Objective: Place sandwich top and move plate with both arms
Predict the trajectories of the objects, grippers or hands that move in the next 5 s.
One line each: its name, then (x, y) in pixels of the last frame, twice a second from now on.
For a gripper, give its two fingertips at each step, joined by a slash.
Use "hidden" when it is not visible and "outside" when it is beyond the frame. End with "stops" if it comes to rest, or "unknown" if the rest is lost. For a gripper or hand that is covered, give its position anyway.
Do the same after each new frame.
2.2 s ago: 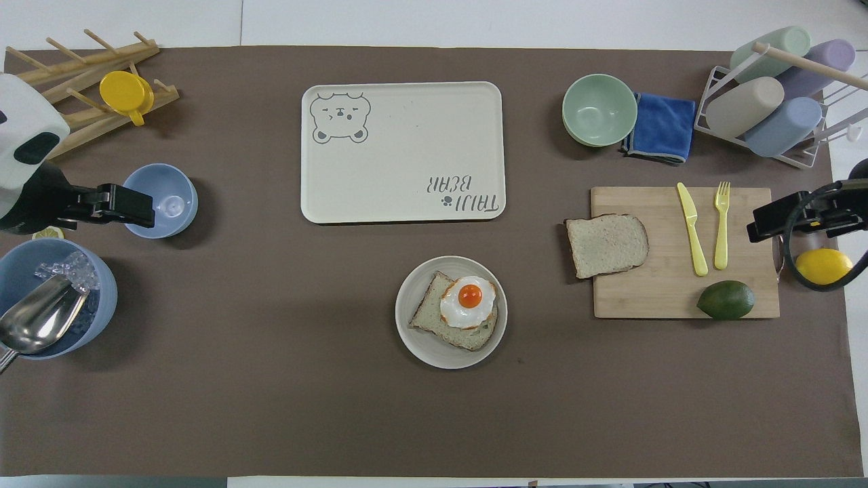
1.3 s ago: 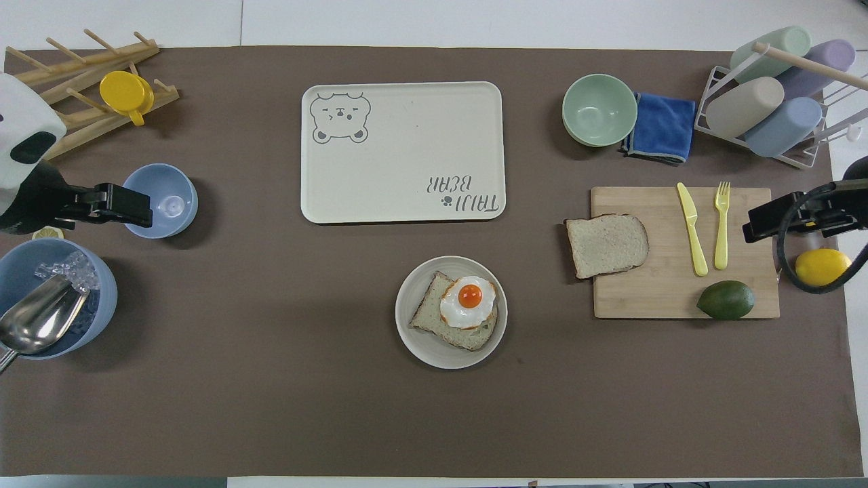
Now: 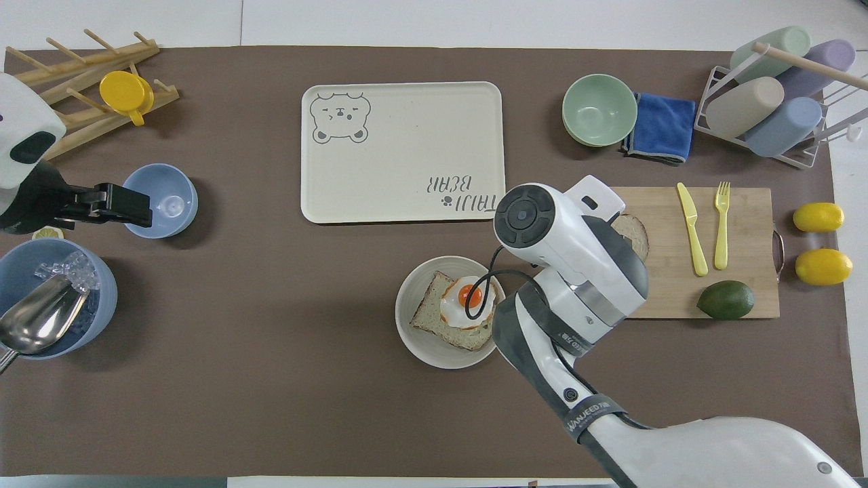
plain bread slice: (606, 245) (606, 245) (606, 245) (607, 245) (599, 245) (557, 252) (497, 268) (470, 279) (464, 290) (460, 296) (460, 296)
robot's right gripper: (604, 253)/(554, 254) (602, 254)/(553, 256) (607, 259)/(559, 263) (602, 263)/(570, 266) (592, 262)/(585, 263) (566, 267)/(560, 268) (482, 295)/(476, 295) (467, 300)/(461, 300) (444, 314)/(438, 314) (447, 314)/(410, 313) (511, 268)/(453, 261)

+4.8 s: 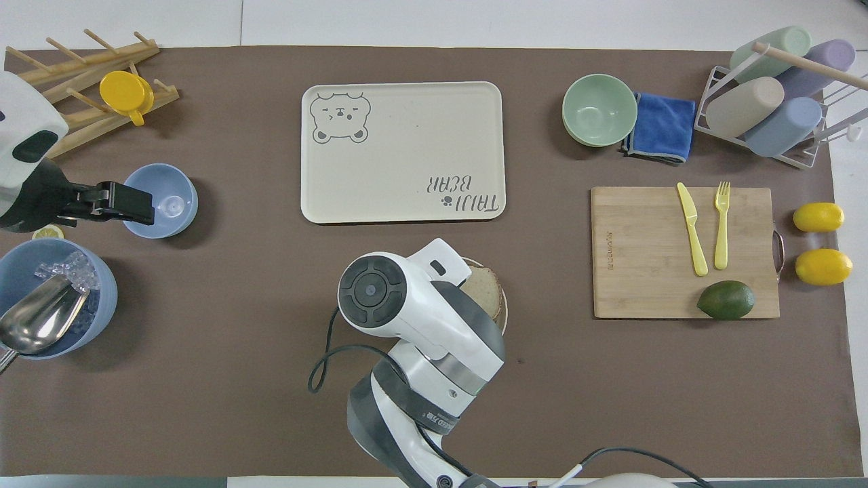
plain bread slice: (460, 296) (460, 296) (460, 296) (460, 296) (460, 296) (460, 296) (460, 296) (459, 296) (458, 289) (449, 264) (434, 217)
round white plate: (450, 312) (450, 312) (450, 312) (450, 312) (450, 312) (450, 312) (450, 312) (450, 311) (450, 306) (442, 283) (429, 239)
bread slice with egg topping: hidden (454, 312) (454, 312) (454, 312) (454, 312) (454, 312) (454, 312) (453, 311) (452, 305) (445, 282) (432, 238)
robot's left gripper: (145, 212)/(71, 215) (219, 216)/(151, 222) (331, 242)/(275, 248) (391, 278)/(344, 281) (402, 295)/(362, 298) (405, 301)/(371, 303) (410, 304)/(384, 306) (401, 305)/(395, 305) (399, 303)/(397, 303) (383, 282)/(381, 283) (367, 235)/(365, 235)
robot's right gripper: (472, 289)/(418, 283) (613, 234)/(549, 223) (748, 228)/(678, 222) (804, 225)/(729, 224) (798, 226)/(724, 228) (835, 233)/(760, 232) (833, 232)/(759, 232) (837, 231)/(762, 230) (836, 231)/(761, 230) stops

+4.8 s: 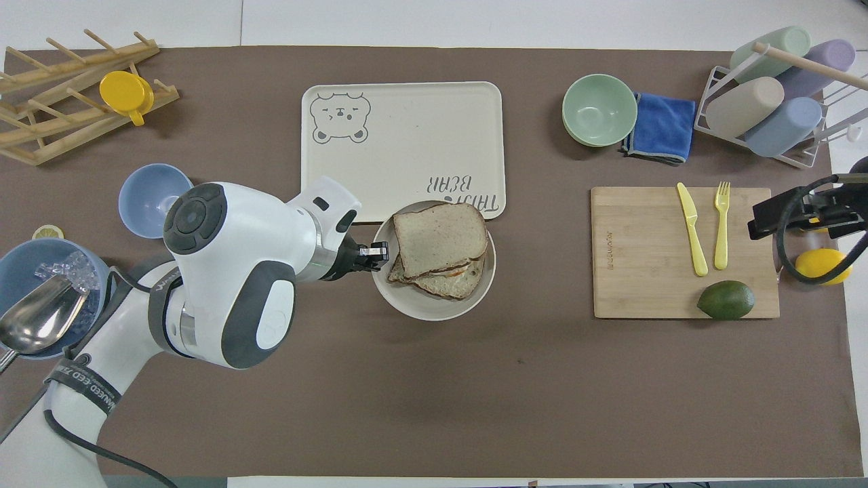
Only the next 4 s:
plain bread slice: (439, 239) (425, 177) (417, 141) stops
round white plate: (434, 260) (421, 199) (415, 162) stops
bread slice with egg topping: (437, 260) (425, 198) (418, 161) stops
fried egg: (449, 251) (436, 188) (428, 152) stops
robot's left gripper: (373, 256)/(371, 256) (360, 193)/(358, 194) (364, 167)/(363, 168) (361, 163)/(359, 164) (362, 162)/(351, 166) (318, 129)/(274, 144) (237, 139)/(178, 150) (142, 178)/(70, 189) (137, 243)/(61, 247)

